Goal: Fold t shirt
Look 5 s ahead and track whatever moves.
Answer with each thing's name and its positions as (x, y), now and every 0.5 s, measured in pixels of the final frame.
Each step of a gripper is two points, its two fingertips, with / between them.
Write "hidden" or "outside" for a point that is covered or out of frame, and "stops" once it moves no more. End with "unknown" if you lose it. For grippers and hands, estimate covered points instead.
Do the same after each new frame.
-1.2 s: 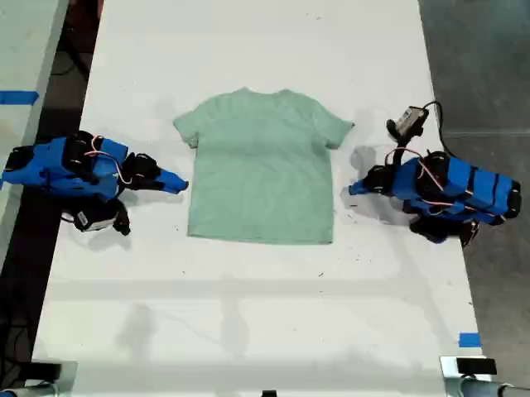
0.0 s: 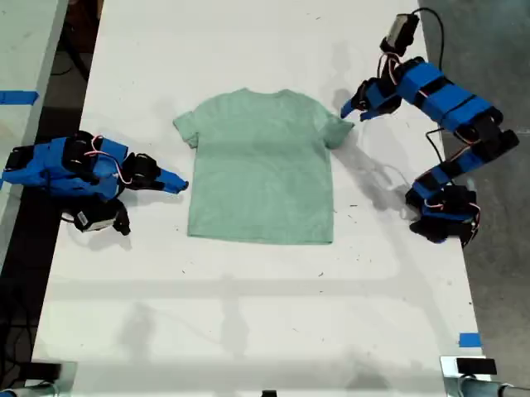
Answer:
robot's left gripper: (183, 193)/(186, 191) (183, 193)/(186, 191) (183, 193)/(186, 191) (183, 193)/(186, 191) (183, 193)/(186, 191) (183, 193)/(186, 191) (183, 193)/(186, 191) (183, 193)/(186, 191) (183, 193)/(186, 191) (183, 193)/(186, 191) (185, 176)/(189, 173)
robot's right gripper: (360, 116)/(349, 112) (357, 135)/(349, 133) (358, 128)/(357, 128) (304, 103)/(303, 103) (275, 132)/(264, 133) (330, 122)/(328, 122) (351, 200)/(350, 200) stops

